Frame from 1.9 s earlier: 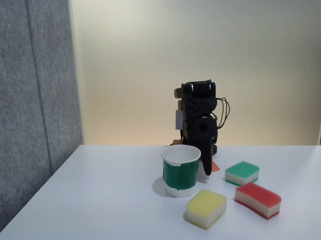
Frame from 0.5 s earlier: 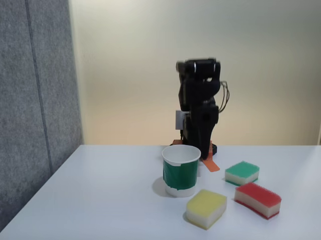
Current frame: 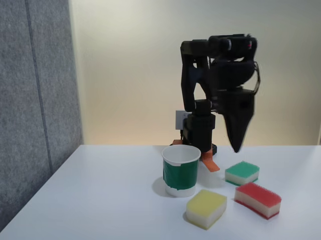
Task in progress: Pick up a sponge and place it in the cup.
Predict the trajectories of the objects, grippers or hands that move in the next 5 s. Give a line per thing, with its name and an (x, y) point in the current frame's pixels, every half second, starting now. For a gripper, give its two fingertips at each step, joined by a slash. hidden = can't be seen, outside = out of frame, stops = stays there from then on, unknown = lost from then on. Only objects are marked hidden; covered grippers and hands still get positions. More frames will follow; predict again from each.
red and white sponge: (258, 200) (258, 200) (258, 200) (258, 200) (258, 200) (258, 200) (258, 200) (258, 200) (258, 200) (258, 200) (254, 190)
black robot gripper: (235, 151)/(237, 152) (255, 175)/(257, 175) (260, 181)/(263, 183) (269, 172)/(273, 175) (267, 170)/(272, 173) (257, 177)/(264, 178) (247, 183)/(265, 182) (246, 187)/(271, 186) (245, 191)/(276, 190) (243, 196)/(278, 194) (236, 206)/(268, 204)

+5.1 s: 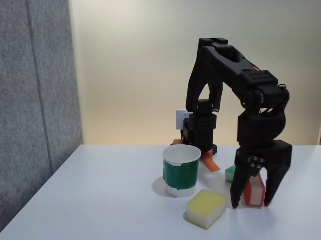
red and white sponge: (254, 188) (251, 186) (253, 176) (241, 149) (224, 130) (197, 125) (189, 126) (186, 127) (181, 166) stops
black robot gripper: (235, 208)/(266, 206) (237, 197)/(262, 194) (244, 181)/(258, 179) (234, 155)/(247, 158) (217, 137)/(229, 143) (191, 132)/(201, 137) (184, 133)/(193, 137) (180, 134)/(192, 139) (174, 140)/(192, 143) (186, 121)/(192, 125) (209, 107)/(212, 109)

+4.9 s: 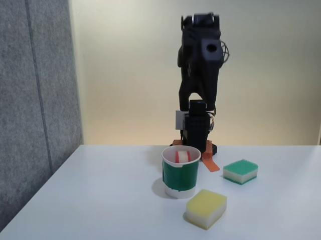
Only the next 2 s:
black robot gripper: (208, 104)/(211, 106) (213, 118)/(216, 119) (212, 147)/(214, 149) (216, 145)/(218, 147) (213, 156)/(215, 158)

